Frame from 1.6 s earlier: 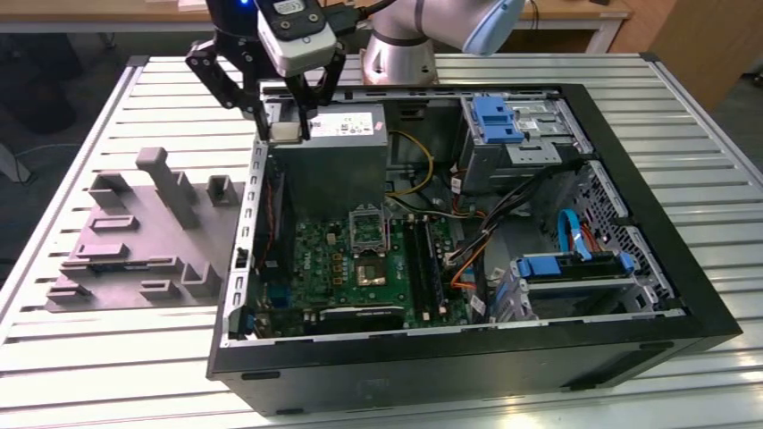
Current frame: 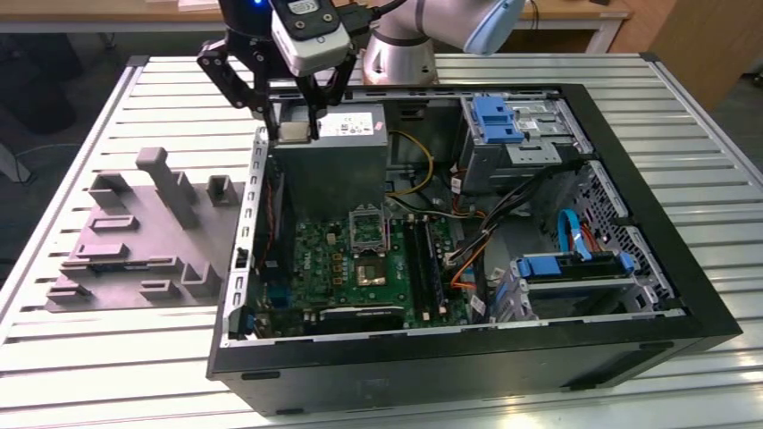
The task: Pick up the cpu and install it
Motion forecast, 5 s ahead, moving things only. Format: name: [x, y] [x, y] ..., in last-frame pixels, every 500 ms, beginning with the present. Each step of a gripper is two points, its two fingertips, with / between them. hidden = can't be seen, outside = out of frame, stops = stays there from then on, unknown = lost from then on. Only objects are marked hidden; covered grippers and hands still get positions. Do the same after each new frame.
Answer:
square silver CPU: [293, 132] [296, 132] [300, 132] [302, 132] [304, 132] [307, 132] [309, 132] [310, 132] [313, 132] [315, 131] [322, 132]
gripper: [316, 140]/[281, 142] [320, 140]/[284, 142] [322, 140]/[287, 142] [324, 140]/[289, 142] [326, 139]/[291, 141] [328, 139]/[293, 141] [330, 139]/[295, 141] [332, 139]/[297, 141] stops

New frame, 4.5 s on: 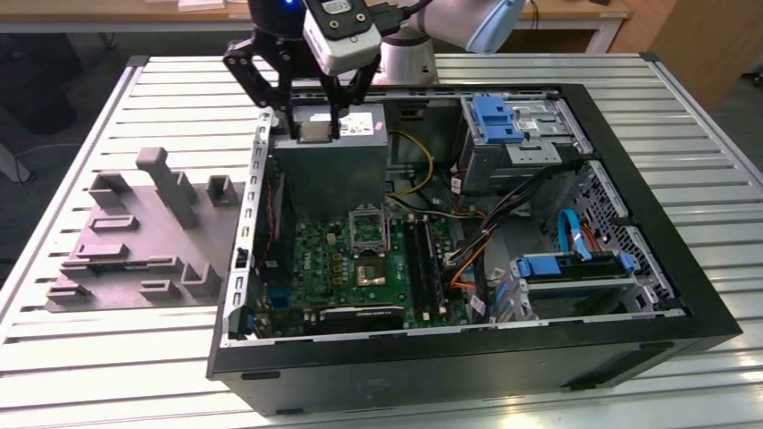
square silver CPU: [315, 131] [322, 132] [329, 133] [337, 135] [344, 136] [347, 141] [356, 141] [364, 142] stops
gripper: [337, 139]/[301, 141] [338, 139]/[303, 141] [340, 142]/[304, 144] [349, 141]/[313, 143] [365, 141]/[330, 143] [368, 147]/[332, 149] [378, 149]/[342, 151] [392, 149]/[356, 151] stops

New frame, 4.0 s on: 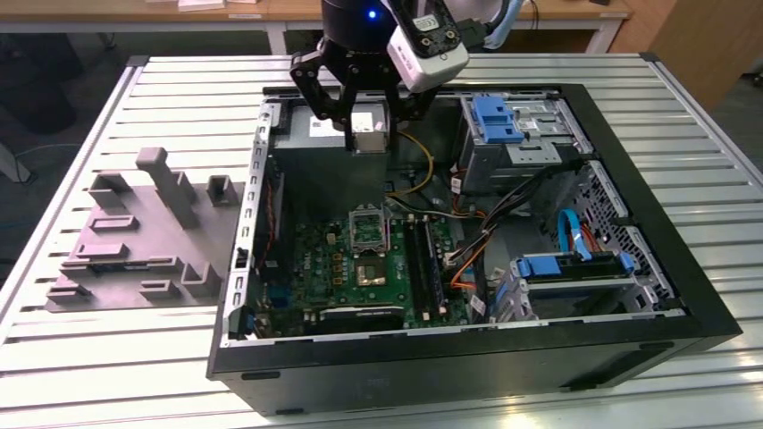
square silver CPU: [370, 142] [370, 142] [370, 142] [370, 143] [370, 143] [370, 150] [371, 159] [371, 167] stops
gripper: [392, 149]/[356, 151] [392, 149]/[356, 151] [392, 149]/[356, 151] [392, 149]/[356, 151] [392, 149]/[356, 151] [392, 157]/[357, 159] [393, 165]/[357, 167] [393, 174]/[358, 176] stops

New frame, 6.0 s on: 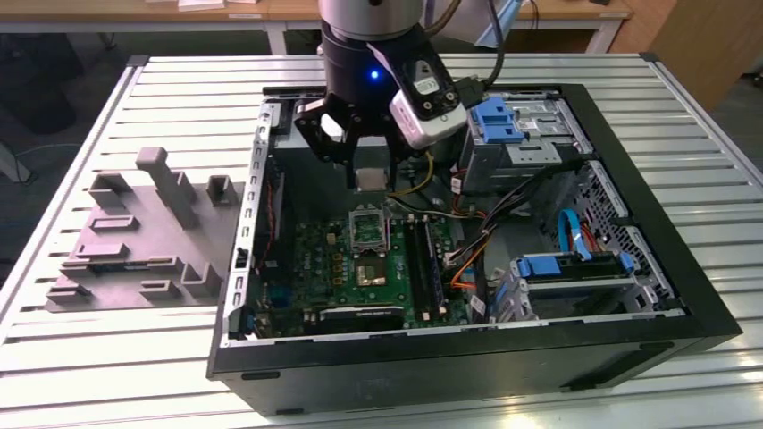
square silver CPU: [371, 179] [371, 181] [371, 184] [371, 188] [372, 192] [372, 196] [372, 201] [372, 205] [371, 210] [371, 215] [371, 219]
gripper: [393, 185]/[358, 188] [393, 187]/[359, 189] [393, 191]/[359, 193] [393, 196]/[359, 199] [393, 199]/[359, 201] [393, 202]/[360, 205] [393, 206]/[360, 209] [393, 211]/[360, 214] [393, 216]/[361, 219] [392, 221]/[361, 224] [392, 225]/[361, 228]

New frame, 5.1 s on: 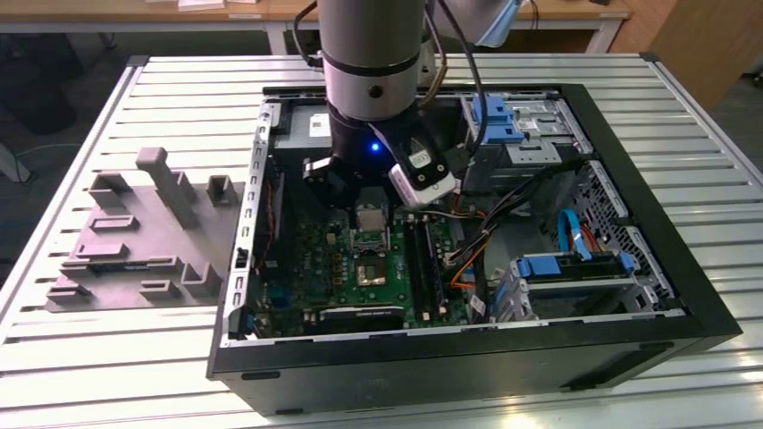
square silver CPU: [371, 219] [371, 220] [371, 224] [371, 231] [371, 236] [371, 240] [371, 245] [371, 248] [371, 252] stops
gripper: [392, 226]/[361, 229] [392, 226]/[361, 229] [392, 229]/[361, 232] [392, 237]/[362, 240] [392, 242]/[362, 245] [392, 246]/[362, 249] [392, 249]/[362, 252] [392, 253]/[363, 255] [392, 257]/[363, 259] stops

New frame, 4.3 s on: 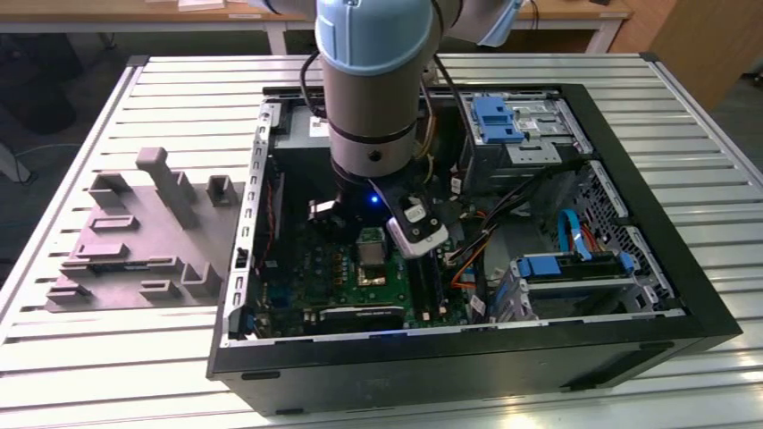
square silver CPU: [371, 254] [371, 256] [371, 258] [371, 260] [371, 265] stops
gripper: [392, 259]/[363, 261] [392, 261]/[363, 263] [393, 263]/[363, 266] [392, 266]/[364, 269] [392, 269]/[364, 272] stops

